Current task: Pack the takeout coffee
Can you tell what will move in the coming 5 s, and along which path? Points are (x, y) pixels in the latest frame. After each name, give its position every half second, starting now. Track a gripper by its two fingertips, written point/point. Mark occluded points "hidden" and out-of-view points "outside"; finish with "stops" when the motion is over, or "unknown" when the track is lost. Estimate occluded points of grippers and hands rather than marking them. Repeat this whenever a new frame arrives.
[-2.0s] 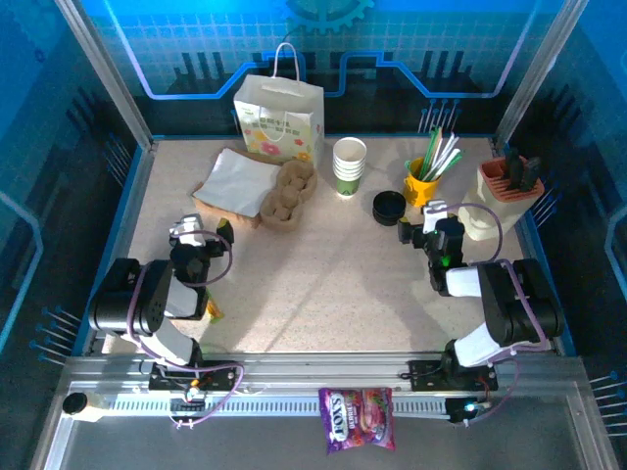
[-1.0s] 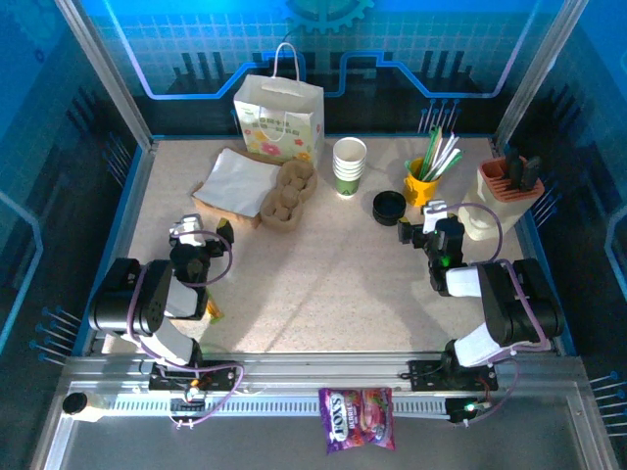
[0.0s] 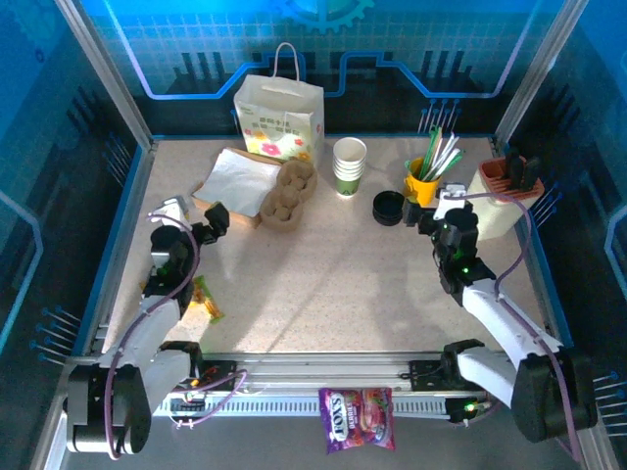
green and white paper cup: (349, 160) (349, 160) (349, 160) (349, 160) (349, 160) (349, 160) (349, 160) (349, 160) (348, 158) (348, 148) (354, 137)
robot's left gripper: (188, 213)/(218, 204) (229, 191)/(256, 184) (245, 190)/(275, 188) (240, 190)/(273, 189) (241, 205)/(272, 203) (275, 209)/(303, 211) (280, 213)/(307, 216) stops
robot's right gripper: (414, 198)/(451, 199) (401, 189)/(438, 186) (388, 194)/(422, 190) (369, 186)/(397, 183) (365, 161)/(391, 161) (358, 152)/(376, 151) (360, 151)/(369, 150) (362, 149)/(366, 148) (363, 148)/(364, 148) (361, 139)/(362, 139) (370, 116)/(371, 116)

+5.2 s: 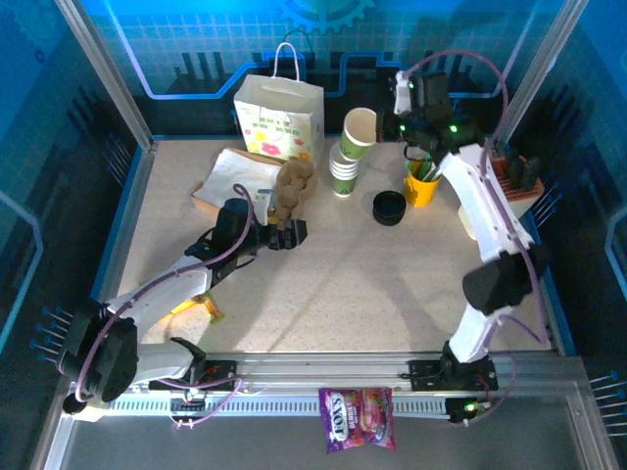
green and white paper cup: (359, 134) (354, 251) (352, 262) stops
green and white paper cup: (345, 164) (345, 164) (345, 164) (345, 164) (345, 164) (345, 164) (345, 164) (345, 163) (344, 161) (342, 158) (332, 174)
robot's left gripper: (277, 221)/(305, 225) (271, 234)/(299, 237) (269, 236)/(297, 240) (271, 232)/(298, 236) (285, 198)/(313, 205) (284, 206)/(313, 214) (288, 207)/(317, 216) stops
robot's right gripper: (379, 123)/(379, 123) (369, 235)/(370, 235) (364, 249)/(368, 247) (358, 203)/(380, 197) (355, 156)/(376, 154) (354, 150)/(366, 150) (355, 147)/(364, 146) (358, 150)/(363, 150) (358, 150)/(360, 149) (354, 149)/(355, 149) (363, 124)/(364, 124)

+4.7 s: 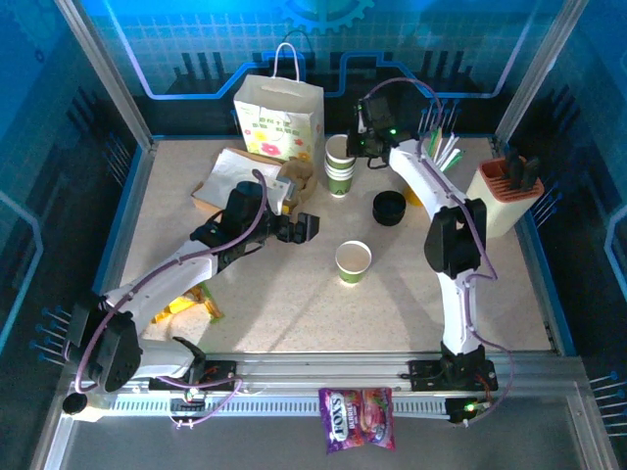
green and white paper cup: (340, 157) (326, 186) (312, 215) (300, 240) (299, 252) (297, 264) stops
robot's left gripper: (289, 210)/(317, 220) (287, 211)/(316, 221) (245, 217)/(276, 216) (224, 219)/(256, 214) (224, 221)/(256, 217) (235, 221)/(267, 219) (244, 226)/(274, 226) (252, 227)/(282, 229) stops
robot's right gripper: (355, 145)/(356, 145) (368, 118)/(368, 118) (341, 183)/(341, 183) (308, 230)/(309, 229) (303, 248)/(306, 246) (303, 240)/(315, 231) (351, 209)/(370, 202) (393, 202)/(414, 202) (398, 205)/(411, 206) (402, 203)/(407, 203) (403, 201)/(406, 201)

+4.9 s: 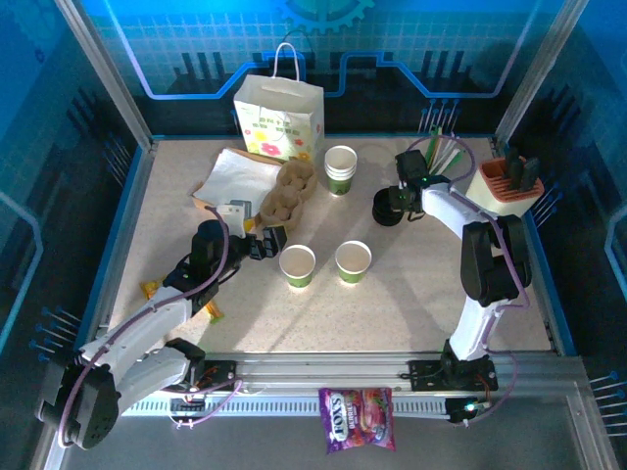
black cup lid: (389, 202) (388, 197) (375, 193) (352, 187) (346, 179) (345, 172) (343, 171) (341, 171) (340, 171) (339, 171) (325, 179)
robot's left gripper: (253, 223)/(283, 226) (254, 223)/(283, 227) (258, 222)/(286, 225) (282, 205)/(297, 204) (320, 180)/(324, 169) (337, 169)/(337, 156) (337, 168)/(338, 157) (336, 169)/(338, 160) (336, 171)/(339, 161) (335, 170)/(337, 160) (323, 175)/(326, 165)
robot's right gripper: (403, 201)/(406, 201) (402, 197)/(405, 197) (390, 197)/(392, 198) (358, 190)/(359, 190) (353, 183)/(353, 184) (347, 177)/(347, 177) (342, 175)/(342, 176) (340, 175)/(340, 175) (341, 175)/(341, 175) (340, 174)/(340, 176) (347, 169)/(348, 173)

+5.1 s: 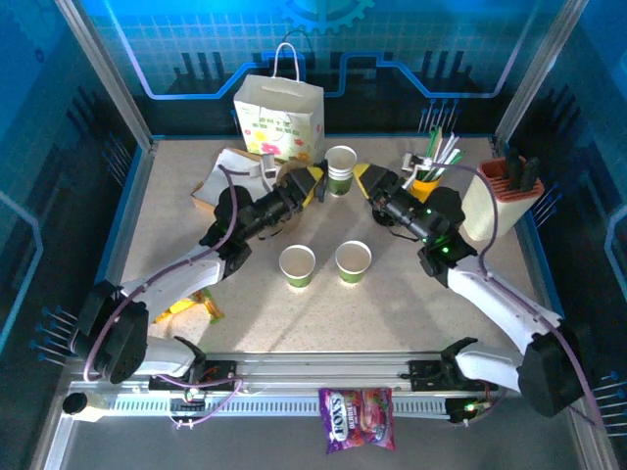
black cup lid: (321, 181) (285, 231) (296, 259) (296, 260) (296, 260) (296, 260) (300, 259) (304, 258) stops
robot's left gripper: (317, 182)/(321, 172) (274, 229)/(293, 226) (280, 249)/(306, 256) (278, 247)/(307, 257) (248, 246)/(274, 245) (248, 255)/(274, 253) (254, 255)/(281, 254) (255, 252)/(283, 252) (262, 250)/(289, 251) (267, 254)/(294, 255) (269, 255)/(295, 256)
robot's right gripper: (356, 167)/(357, 172) (379, 191)/(387, 193) (373, 198)/(382, 200) (372, 201)/(382, 203) (343, 221)/(357, 219) (330, 228)/(344, 224) (331, 227)/(346, 223) (325, 234)/(339, 228) (308, 251)/(322, 242) stops

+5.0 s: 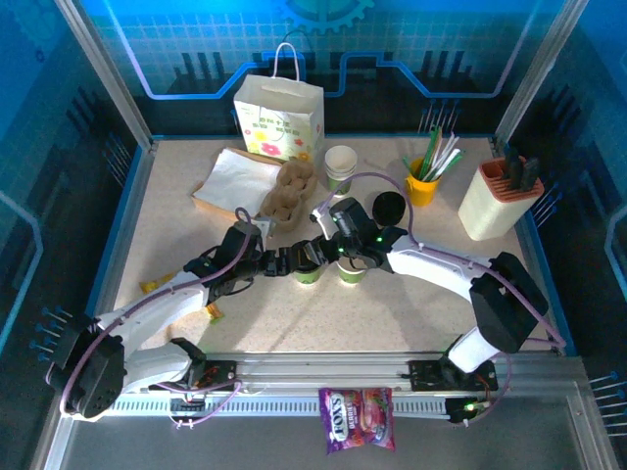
robot's left gripper: (269, 255)/(295, 256) (270, 252)/(296, 254) (272, 252)/(298, 253) (272, 247)/(298, 249) (274, 257)/(300, 259) (273, 257)/(300, 260) (272, 238)/(301, 242) (274, 228)/(303, 234) stops
robot's right gripper: (310, 249)/(321, 241) (313, 254)/(326, 244) (315, 258)/(327, 248) (314, 244)/(327, 235) (310, 245)/(323, 237) (310, 245)/(322, 237) (334, 197)/(353, 191) (361, 191)/(384, 187) (401, 210)/(422, 210) (400, 211)/(414, 212) (398, 208)/(407, 209)

